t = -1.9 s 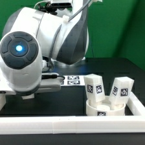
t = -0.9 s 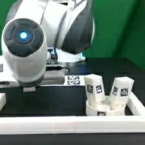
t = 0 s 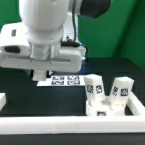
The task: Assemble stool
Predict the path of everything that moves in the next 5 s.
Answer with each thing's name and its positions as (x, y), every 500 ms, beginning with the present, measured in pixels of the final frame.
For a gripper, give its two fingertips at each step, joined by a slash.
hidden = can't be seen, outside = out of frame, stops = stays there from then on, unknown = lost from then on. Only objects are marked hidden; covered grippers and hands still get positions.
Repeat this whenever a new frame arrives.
white stool leg: (40, 74) (46, 72) (50, 73) (57, 74) (64, 76) (73, 76) (93, 77) (103, 78) (104, 83) (105, 89) (105, 91)
gripper: (33, 76)/(46, 77) (40, 67)/(54, 68) (43, 66)/(57, 67) (42, 66)/(56, 68) (59, 64)/(74, 65) (68, 64)/(83, 64) (89, 64)/(105, 63) (95, 67)/(111, 66) (97, 72)/(113, 71) (98, 78)/(113, 77) (98, 80)/(113, 80)

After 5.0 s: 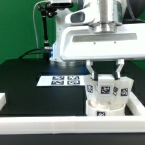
white stool leg: (105, 91) (104, 95) (103, 97) (104, 97) (104, 97) (104, 97) (104, 97) (104, 97) (103, 97) stops
gripper: (98, 80)/(113, 80) (97, 84)/(112, 84) (96, 86)/(111, 86) (89, 85)/(116, 85) (86, 75)/(115, 74) (87, 76)/(115, 75) (87, 79)/(116, 78) (88, 84)/(116, 83) (95, 85)/(109, 84) (95, 85)/(110, 84) (95, 84)/(109, 85)

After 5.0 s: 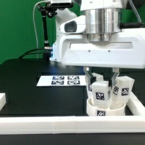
white stool leg: (102, 97) (105, 97) (111, 97) (117, 97) (122, 97) (124, 97) (125, 97) (123, 97) stops
round white stool seat: (106, 107) (109, 107) (111, 107) (113, 108) (114, 109) (114, 109) (113, 110) stops
white stool leg: (96, 89) (97, 89) (97, 91) (98, 93) (101, 96) (103, 98) (104, 99) stops
white stool leg: (122, 92) (123, 92) (123, 91) (122, 90) (115, 90) (112, 89) (110, 90) (108, 90) stops
gripper: (95, 84)/(109, 85) (100, 84)/(111, 86) (104, 83)/(111, 87) (116, 82)/(118, 86) (124, 83)/(122, 87) (129, 82)/(126, 87) (126, 80)/(123, 86) (123, 74)/(123, 81) (114, 74)/(129, 80) (109, 75)/(132, 79) (107, 77)/(135, 78)

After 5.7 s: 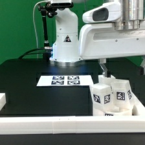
white stool leg: (123, 97) (123, 97) (123, 97) (122, 97) (122, 97) (122, 97) (121, 97) (120, 97) (119, 97) (121, 97) (122, 98)
round white stool seat: (113, 110) (113, 110) (113, 110) (112, 110) (111, 110) (110, 109) (110, 109) (109, 108) (111, 107) (113, 107) (114, 108)
white stool leg: (103, 99) (103, 99) (103, 99) (103, 99) (100, 99) (98, 98) (97, 97) (95, 95) (96, 92) (98, 92) (98, 93)
white stool leg: (108, 90) (108, 90) (108, 90) (108, 90) (108, 90) (108, 90) (109, 90) (111, 89) (117, 89) (120, 89) (121, 90)
gripper: (111, 77)/(138, 74) (115, 77)/(136, 73) (111, 78)/(128, 74) (120, 81)/(134, 76) (119, 90)/(133, 85) (123, 90)/(131, 87) (121, 90)/(131, 87) (115, 89)/(129, 88) (115, 89)/(129, 89) (115, 88)/(129, 90) (115, 89)/(126, 91)

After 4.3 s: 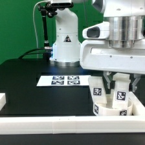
white stool leg: (121, 97) (122, 98) (123, 99) (124, 99) (126, 100) stops
round white stool seat: (113, 107) (113, 108) (114, 109) (114, 109) stops
gripper: (115, 88)/(129, 90) (115, 89)/(128, 91) (116, 89)/(125, 92) (118, 89)/(122, 93) (122, 90)/(120, 93) (124, 85)/(121, 93) (124, 82)/(124, 89) (118, 80)/(134, 85) (113, 81)/(138, 84) (113, 82)/(143, 82) (114, 83)/(142, 80)

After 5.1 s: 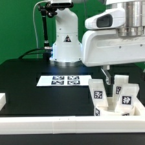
white stool leg: (127, 100) (127, 100) (127, 100) (126, 101) (124, 101) (122, 102) (120, 102) (117, 103) (114, 103) (110, 103) (107, 102)
white stool leg: (98, 95) (98, 95) (98, 95) (98, 95) (98, 95) (97, 95) (99, 94) (100, 94) (102, 93) (105, 92) (108, 92)
white stool leg: (120, 91) (120, 91) (120, 91) (120, 91) (121, 91) (122, 92) (125, 93) (128, 94) (131, 95) (132, 96) (133, 97)
gripper: (114, 83)/(141, 80) (119, 85)/(138, 81) (124, 87)/(130, 82) (122, 91)/(126, 85) (121, 92)/(124, 89) (115, 92)/(123, 89) (110, 91)/(122, 90) (109, 91)/(124, 91) (107, 91)/(122, 92) (104, 90)/(117, 93) (99, 88)/(122, 93)

